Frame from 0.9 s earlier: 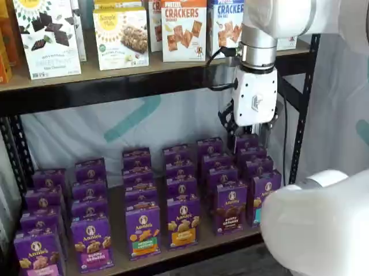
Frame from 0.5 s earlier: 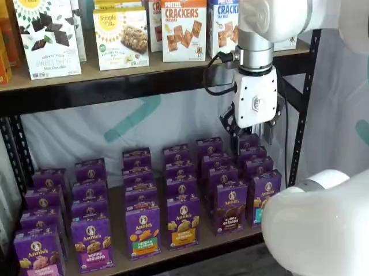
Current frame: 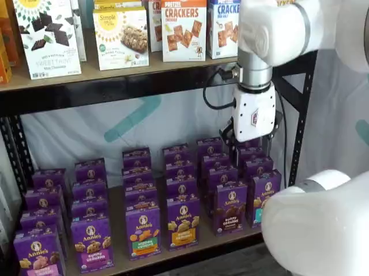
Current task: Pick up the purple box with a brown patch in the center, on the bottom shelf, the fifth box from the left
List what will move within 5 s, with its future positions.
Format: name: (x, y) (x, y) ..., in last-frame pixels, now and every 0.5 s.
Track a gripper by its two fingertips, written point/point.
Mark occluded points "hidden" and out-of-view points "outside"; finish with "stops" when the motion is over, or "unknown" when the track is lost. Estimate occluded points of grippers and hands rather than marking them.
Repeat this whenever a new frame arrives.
white gripper with black fingers: (236, 168)/(268, 158) (231, 177)/(261, 169) (233, 182)/(260, 175) (232, 186)/(258, 180) (230, 191)/(255, 185) (228, 195)/(253, 189) (226, 195)/(250, 188) (225, 193)/(248, 187) (225, 191)/(247, 185) (223, 187)/(245, 182) (223, 185)/(243, 180)

